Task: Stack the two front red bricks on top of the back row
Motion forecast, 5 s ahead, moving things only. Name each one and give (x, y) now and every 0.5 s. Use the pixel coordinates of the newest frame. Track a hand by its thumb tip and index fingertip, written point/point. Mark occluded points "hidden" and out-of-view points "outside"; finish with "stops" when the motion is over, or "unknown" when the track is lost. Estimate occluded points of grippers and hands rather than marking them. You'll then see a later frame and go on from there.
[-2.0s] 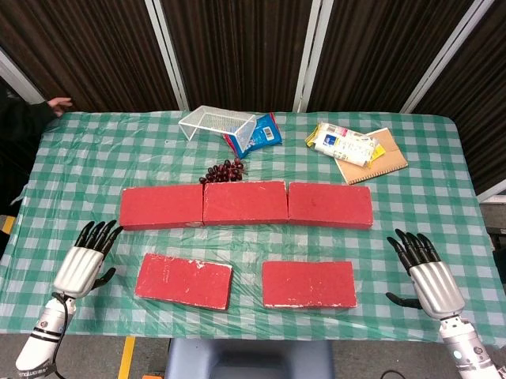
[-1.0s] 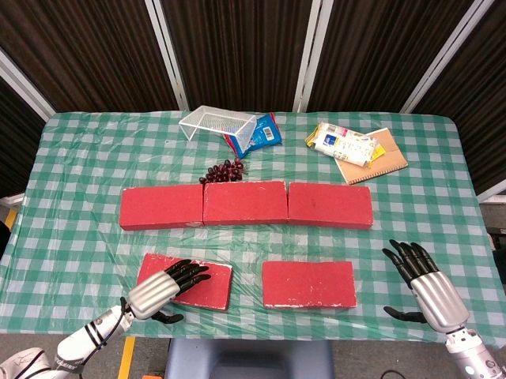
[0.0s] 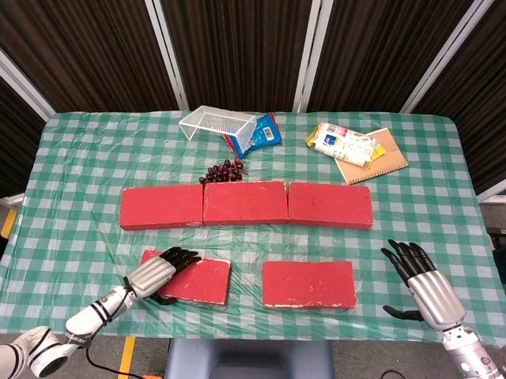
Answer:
red brick with white scuffs: (183, 278) (185, 263) (186, 227) (191, 195) (198, 198) stops
left robot hand: (176, 300)/(201, 258) (178, 286)/(201, 242) (182, 250)/(199, 204) (189, 217)/(202, 171) (196, 220)/(210, 175) (198, 221)/(213, 177) (198, 221)/(214, 178) (198, 222)/(214, 180) (172, 237)/(187, 193) (119, 268)/(127, 223) (113, 272)/(119, 226)
right robot hand: (383, 307)/(382, 249) (383, 305)/(382, 247) (382, 300)/(380, 243) (382, 295)/(381, 239) (384, 294)/(383, 237) (385, 292)/(386, 235) (385, 292)/(387, 235) (386, 292)/(387, 235) (364, 300)/(359, 244) (324, 313)/(309, 261) (309, 306)/(297, 255)

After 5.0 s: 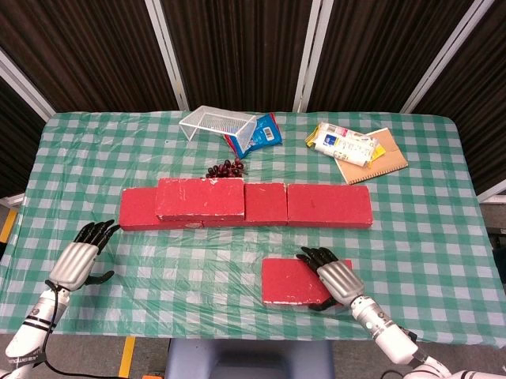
red brick with chipped edge: (308, 282) (312, 268) (308, 214) (311, 186) (304, 191) (297, 195) (290, 198) stops
left robot hand: (113, 272)/(119, 226) (112, 272)/(118, 226) (108, 270)/(113, 224) (108, 269)/(113, 224) (109, 269)/(114, 224) (109, 269)/(114, 224) (109, 269)/(114, 224) (109, 269)/(115, 224) (109, 269)/(114, 223) (110, 269)/(115, 224) (102, 264)/(105, 219)
right robot hand: (309, 306)/(297, 255) (313, 291)/(303, 244) (312, 239)/(301, 190) (314, 210)/(303, 162) (305, 212)/(295, 168) (298, 215)/(287, 172) (291, 218)/(281, 173) (290, 219)/(278, 171) (291, 219)/(280, 171) (323, 225)/(315, 173) (384, 257)/(390, 203)

